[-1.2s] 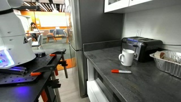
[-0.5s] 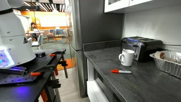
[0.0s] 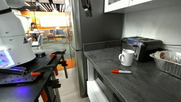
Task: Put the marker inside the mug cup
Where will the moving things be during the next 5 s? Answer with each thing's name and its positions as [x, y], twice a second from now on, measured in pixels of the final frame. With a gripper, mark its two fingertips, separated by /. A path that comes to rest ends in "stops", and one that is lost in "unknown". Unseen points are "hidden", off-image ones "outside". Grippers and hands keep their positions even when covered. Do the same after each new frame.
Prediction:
marker with red cap: [121, 71] [121, 71] [121, 71] [121, 71] [121, 71] [121, 71] [121, 71] [121, 72] [123, 69] [132, 64] [140, 58]
gripper: [89, 17]/[92, 17] [106, 39]/[106, 36] [114, 46]/[113, 42] [114, 50]/[112, 46] [122, 64]/[118, 57] [124, 69]/[121, 62] [129, 74]/[125, 66] [128, 76]/[126, 71] [128, 72]/[127, 70] [139, 65]/[138, 63] [148, 57]/[147, 55]

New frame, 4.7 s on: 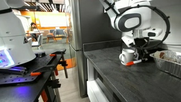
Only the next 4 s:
marker with red cap: [136, 62] [141, 56] [136, 51] [133, 46] [133, 45] [133, 46] [132, 51] hidden hidden
gripper: [144, 62]/[142, 60] [149, 54]/[148, 52] [143, 48]/[142, 47] [140, 42]/[139, 42] [140, 40]/[139, 39] [138, 41]/[137, 40] [138, 46]/[137, 45] [140, 44]/[136, 42] [132, 43]/[128, 40]

